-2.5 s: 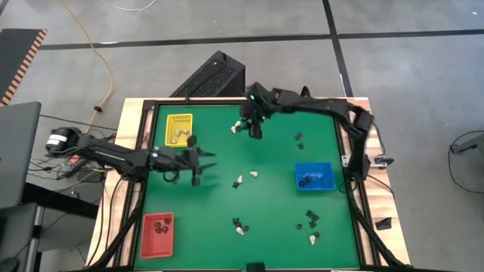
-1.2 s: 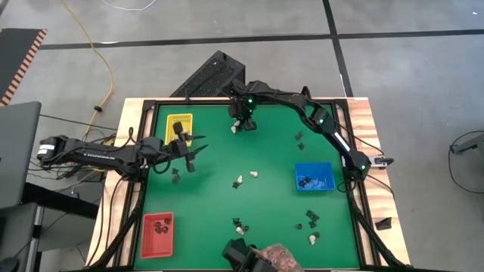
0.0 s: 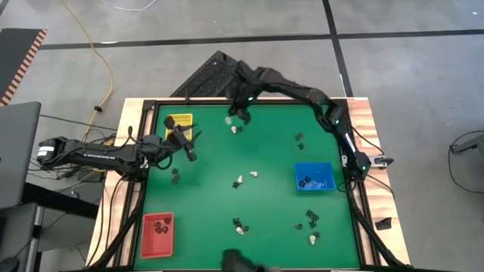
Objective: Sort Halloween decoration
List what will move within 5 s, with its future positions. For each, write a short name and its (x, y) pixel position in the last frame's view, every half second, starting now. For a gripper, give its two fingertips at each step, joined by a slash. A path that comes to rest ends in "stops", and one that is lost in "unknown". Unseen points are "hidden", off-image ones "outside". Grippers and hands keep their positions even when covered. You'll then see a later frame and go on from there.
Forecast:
robot's left gripper: (197, 123)/(201, 129) (199, 123)/(203, 129) (225, 126)/(227, 132) (238, 120)/(238, 126) (236, 120)/(239, 124) (232, 128)/(236, 131) (230, 130)/(232, 133) (221, 124)/(222, 126) (186, 128)/(189, 129) (182, 123)/(190, 129) (223, 140)/(224, 150)
robot's right gripper: (227, 118)/(227, 115) (227, 127)/(227, 123) (256, 134)/(256, 131) (265, 148)/(265, 145) (267, 148)/(267, 144) (267, 148)/(267, 144) (267, 148)/(267, 144) (267, 148)/(267, 145) (265, 150)/(265, 146) (263, 150)/(263, 146) (260, 155)/(260, 151)

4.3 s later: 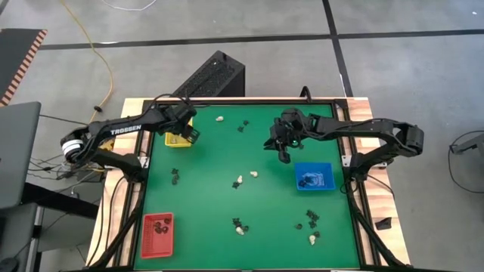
robot's left gripper: (183, 126)/(189, 130) (205, 127)/(210, 134) (209, 155)/(211, 164) (173, 171)/(180, 178) (173, 175)/(181, 181) (174, 176)/(181, 182) (178, 177)/(182, 181) (179, 177)/(182, 179) (186, 181)/(187, 184) (160, 226)/(162, 229) (153, 227)/(157, 234)
robot's right gripper: (264, 149)/(264, 145) (262, 153)/(261, 150) (260, 154)/(260, 151) (261, 154)/(260, 151) (261, 154)/(260, 151) (261, 154)/(260, 151) (261, 154)/(260, 151) (261, 154)/(260, 151) (261, 154)/(260, 151) (260, 156)/(260, 152) (255, 164)/(254, 160)

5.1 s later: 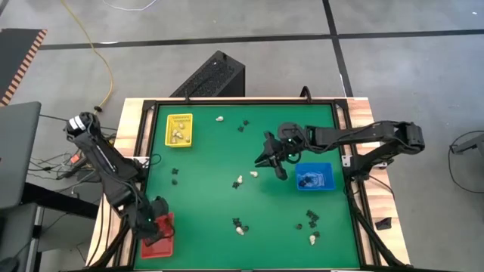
robot's left gripper: (155, 226)/(157, 234) (210, 182)/(210, 193) (209, 166)/(206, 176) (208, 170)/(203, 180) stops
robot's right gripper: (255, 167)/(254, 163) (283, 195)/(284, 192) (306, 208)/(309, 206) (311, 217)/(320, 214) (312, 219)/(320, 216) (314, 218)/(316, 217) (309, 217)/(313, 215) (305, 217)/(315, 212) (306, 217)/(314, 213) (308, 217)/(311, 216) (306, 216)/(308, 214)

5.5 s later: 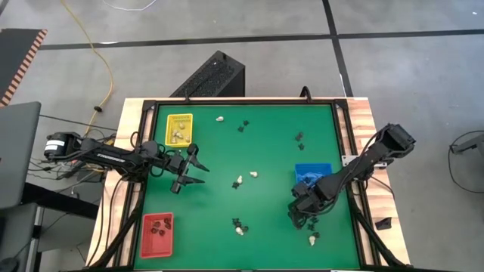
robot's right gripper: (304, 214)/(307, 212) (303, 214)/(311, 209) (303, 216)/(312, 210) (306, 214)/(309, 212) (311, 207)/(312, 206) (311, 182)/(312, 181) (309, 178)/(314, 172) (296, 148)/(302, 143) (294, 130)/(302, 128) (295, 136)/(302, 134) (294, 139)/(301, 138)

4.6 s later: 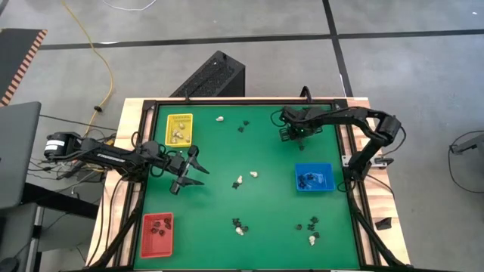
small black pumpkin: hidden hidden hidden hidden hidden (192, 219) (183, 220) (174, 221) (167, 221) (167, 220) hidden
robot's left gripper: (208, 173)/(203, 183) (208, 173)/(204, 183) (208, 173)/(204, 183) (208, 173)/(204, 183) (210, 168)/(206, 177) (210, 165)/(207, 175) (210, 166)/(207, 176) (211, 164)/(208, 174) (210, 162)/(208, 172) (184, 181)/(180, 191) (170, 212)/(165, 223)
robot's right gripper: (295, 136)/(302, 135) (294, 140)/(301, 139) (296, 142)/(302, 140) (288, 141)/(292, 139) (236, 165)/(239, 161) (191, 220)/(191, 214) (166, 230)/(165, 224) (166, 222)/(166, 217) stops

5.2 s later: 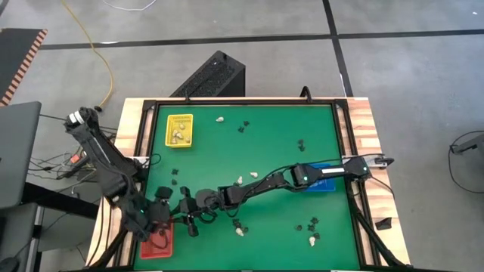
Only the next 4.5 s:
robot's left gripper: (173, 219)/(167, 229) (173, 219)/(165, 227) (173, 219)/(169, 222) (169, 222)/(167, 223) (165, 224)/(163, 227) (165, 220)/(158, 229) (203, 197)/(199, 205) (209, 168)/(208, 176) (209, 144)/(209, 152) (206, 137)/(207, 144)
robot's right gripper: (168, 221)/(168, 215) (169, 221)/(168, 216) (169, 222)/(168, 216) (170, 224)/(169, 215) (171, 223)/(169, 210) (196, 217)/(193, 204) (251, 195)/(249, 182) (253, 181)/(255, 169) (251, 177)/(255, 167) (253, 175)/(254, 172)

